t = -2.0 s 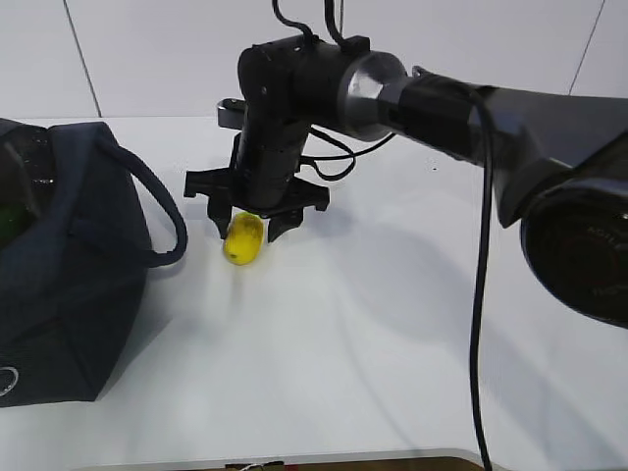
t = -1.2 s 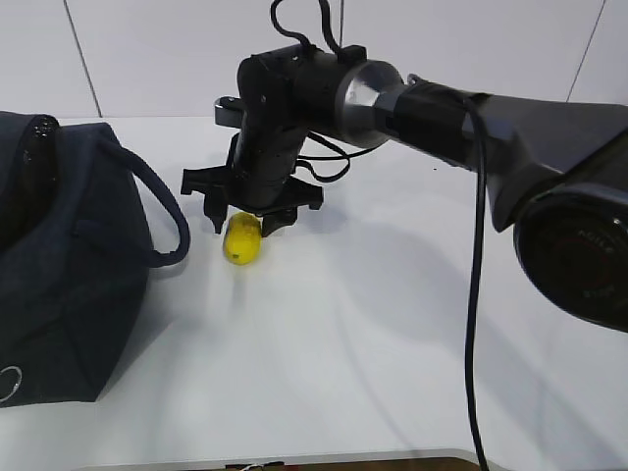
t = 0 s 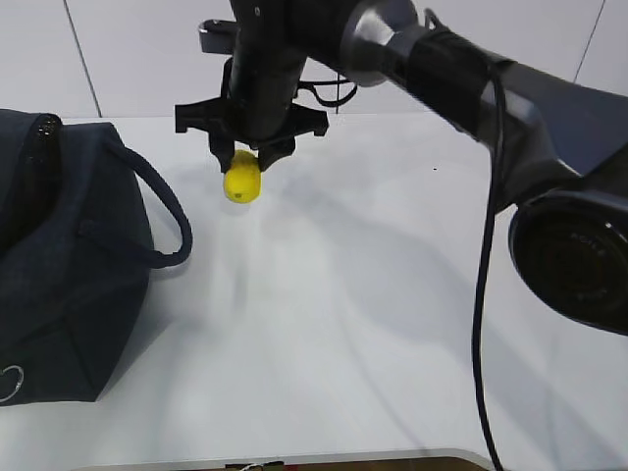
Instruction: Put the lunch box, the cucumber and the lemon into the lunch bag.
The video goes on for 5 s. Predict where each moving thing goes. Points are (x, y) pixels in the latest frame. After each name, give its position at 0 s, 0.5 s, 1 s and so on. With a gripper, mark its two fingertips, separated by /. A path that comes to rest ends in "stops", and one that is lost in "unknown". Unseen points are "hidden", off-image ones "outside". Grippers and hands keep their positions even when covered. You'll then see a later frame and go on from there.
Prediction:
yellow lemon: (242, 177) (150, 125) (99, 139) (57, 170) (52, 198) (57, 225) hidden hidden hidden hidden hidden
robot's right gripper: (227, 169)/(259, 168) (143, 97)/(180, 105) (38, 101)/(82, 111) (20, 131)/(64, 132) (23, 175)/(69, 174) (15, 183)/(74, 180) (36, 116)/(96, 110) (64, 103)/(112, 102) (64, 97)/(110, 95) (103, 151)/(147, 144) (78, 150)/(127, 149)

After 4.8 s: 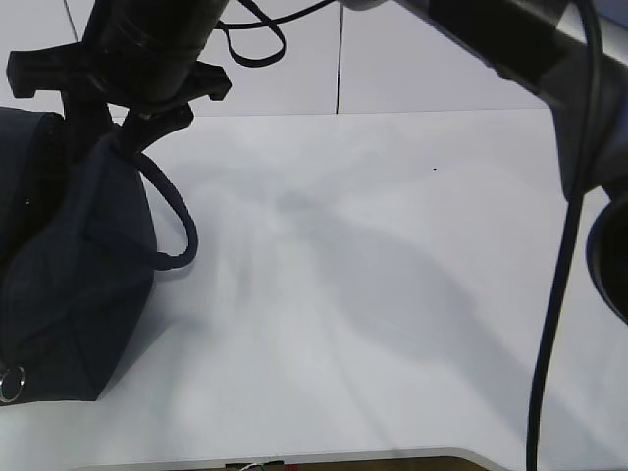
yellow lemon: hidden hidden (65, 239) hidden hidden hidden (277, 181) (288, 177) (302, 172) (307, 169) (306, 167)
navy zippered lunch bag: (71, 255) (73, 255) (75, 255) (93, 235) (143, 217) (209, 200) (276, 183) (297, 181) (309, 181) stops
robot's left gripper: outside outside outside outside (37, 117)/(39, 117) (125, 117)/(127, 117) (221, 126)/(223, 126) (281, 131)/(282, 131) (289, 138)/(291, 138) stops
robot's right gripper: (77, 145)/(125, 143) (89, 189)/(135, 188) (111, 188)/(113, 188) (165, 155)/(167, 154) (185, 104)/(186, 104) (278, 88)/(279, 87) (354, 109)/(355, 109) (379, 122)/(380, 122) (367, 112)/(368, 111) (358, 116)/(359, 116) (352, 111)/(353, 111)

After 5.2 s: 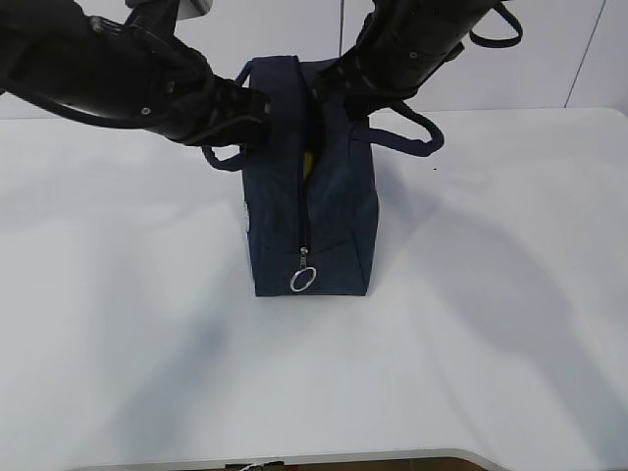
robot's right gripper: (352, 112)/(354, 111) (345, 79)/(376, 67) (360, 66)/(393, 53) (392, 85)/(426, 69) (415, 156)/(448, 138) (385, 240)/(413, 217) (357, 263)/(380, 231) (322, 266)/(344, 238) (321, 311)/(339, 278) (308, 308)/(323, 276) (310, 298)/(324, 267)

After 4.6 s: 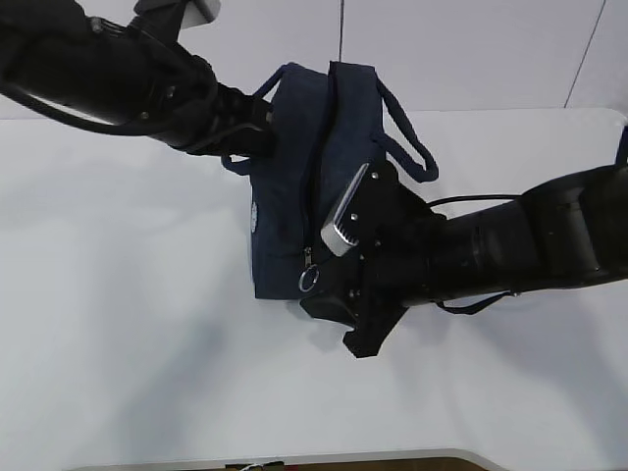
robot's left gripper: (291, 151)/(293, 151) (292, 145)/(294, 145) (292, 145)/(294, 146) (292, 146)/(294, 146) (292, 146)/(294, 146) (292, 146)/(293, 146) (291, 145)/(293, 145) (290, 141)/(292, 141) (289, 135)/(290, 135) stops
robot's right gripper: (304, 307)/(319, 275) (309, 298)/(323, 267) (286, 298)/(299, 268) (287, 301)/(298, 276) (286, 275)/(294, 261) (288, 273)/(296, 259) (301, 264)/(301, 264) (303, 264)/(304, 264) (308, 269)/(308, 268) (309, 269)/(309, 269) (315, 276)/(315, 275)

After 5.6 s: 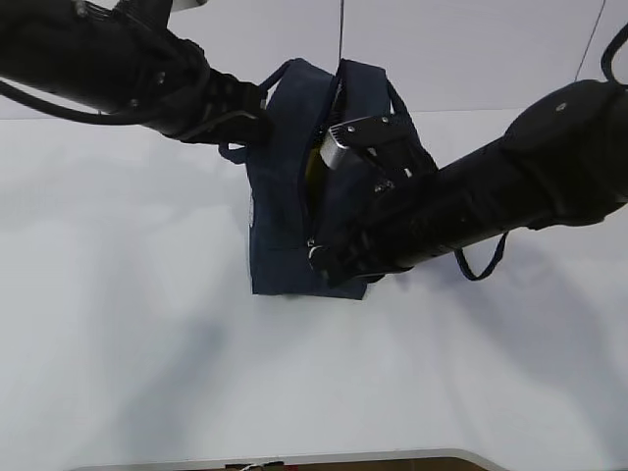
robot's left gripper: (289, 135)/(290, 135) (288, 135)/(290, 135) (288, 135)/(290, 135) (271, 127)/(308, 130) (251, 89)/(290, 103) (257, 150)/(292, 168) (280, 214)/(309, 239) (274, 221)/(301, 249) (290, 205)/(316, 232) (298, 213)/(305, 221) (297, 209)/(305, 216)
robot's right gripper: (315, 268)/(315, 268) (316, 251)/(316, 251) (318, 255)/(318, 255) (319, 261)/(320, 261) stops

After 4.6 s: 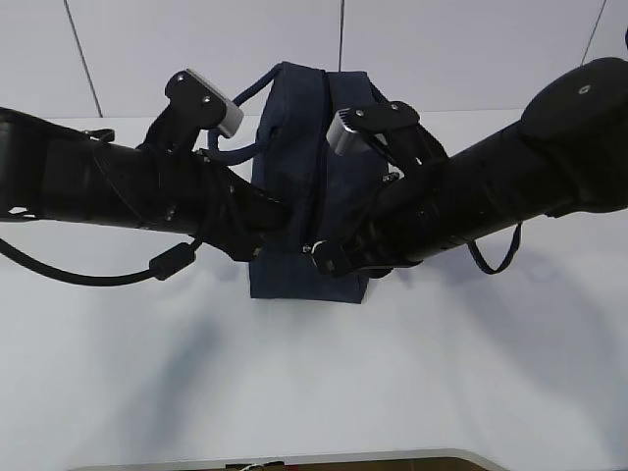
robot's left gripper: (298, 214)/(304, 220) (297, 205)/(309, 216) (295, 217)/(309, 233) (280, 210)/(283, 213) (287, 218)/(287, 218) stops
robot's right gripper: (317, 266)/(318, 265) (317, 265)/(318, 265) (317, 266)/(318, 265) (318, 266)/(318, 266) (308, 248)/(309, 248) (305, 248)/(306, 248) (305, 242)/(306, 242) (306, 213)/(306, 213) (318, 165)/(319, 165) (310, 132)/(310, 132) (343, 109)/(343, 109)

